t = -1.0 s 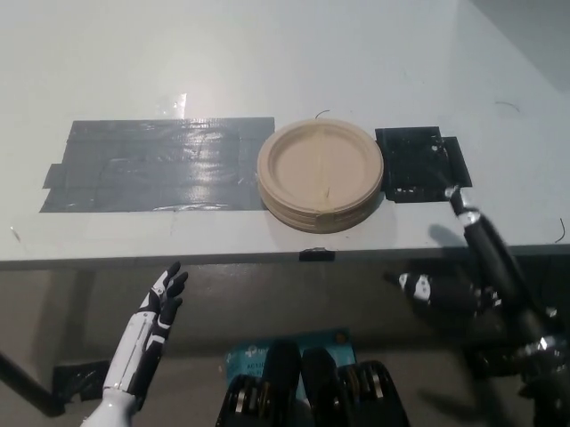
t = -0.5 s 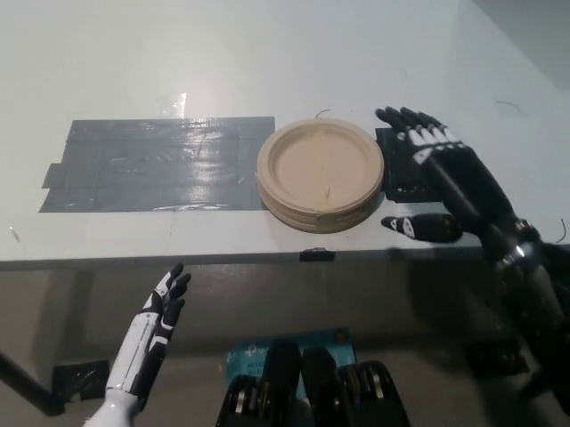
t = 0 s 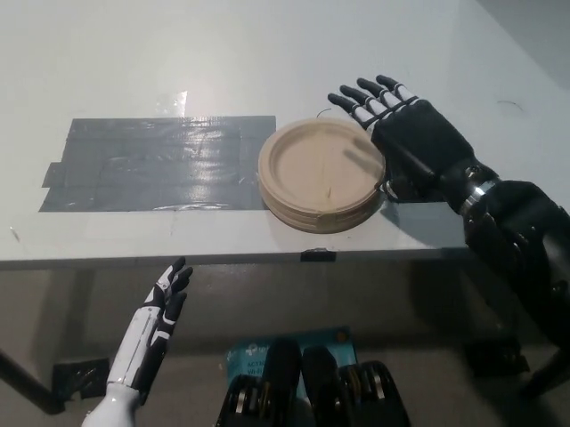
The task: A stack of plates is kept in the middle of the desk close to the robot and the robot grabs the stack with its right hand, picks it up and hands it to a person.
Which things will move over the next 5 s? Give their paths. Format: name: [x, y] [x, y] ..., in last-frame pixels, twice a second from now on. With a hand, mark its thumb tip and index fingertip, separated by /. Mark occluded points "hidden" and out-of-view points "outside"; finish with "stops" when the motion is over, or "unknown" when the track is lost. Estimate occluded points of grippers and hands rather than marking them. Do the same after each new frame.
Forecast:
stack of tan plates: [321, 175] [321, 175] [321, 175] [321, 175] [321, 175] [318, 175] [313, 173] [314, 168] [327, 165] [336, 142] [327, 109]
left robot hand: [184, 294]/[183, 258] [189, 289]/[189, 254] [190, 289]/[190, 254] [191, 289]/[191, 254] [191, 288]/[192, 254] [191, 287]/[193, 251] [192, 282]/[195, 247] [195, 276]/[198, 239] [199, 270]/[202, 231] stops
right robot hand: [379, 187]/[328, 97] [375, 204]/[316, 119] [365, 222]/[303, 142] [368, 235]/[313, 157] [357, 229]/[305, 151] [353, 226]/[306, 149] [346, 223]/[306, 162] [338, 219]/[306, 177] [333, 217]/[309, 171] [327, 189]/[314, 141] [322, 162]/[312, 109]

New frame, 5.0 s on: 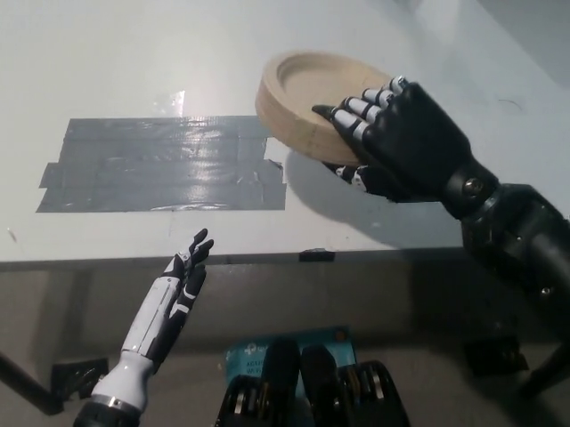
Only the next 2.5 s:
stack of tan plates: [327, 109] [320, 132] [308, 97] hidden hidden hidden
left robot hand: [201, 269]/[206, 230] [208, 285]/[212, 249] [209, 294]/[214, 259] [210, 294]/[214, 259] [210, 298]/[214, 262] [209, 309]/[212, 274]
right robot hand: [322, 162]/[312, 109] [309, 173]/[299, 128] [297, 145]/[287, 97] [298, 200]/[273, 109] [330, 272]/[322, 157] [370, 396]/[405, 274]
human hand: outside [310, 113]/[282, 103] [305, 71]/[270, 61] outside outside outside

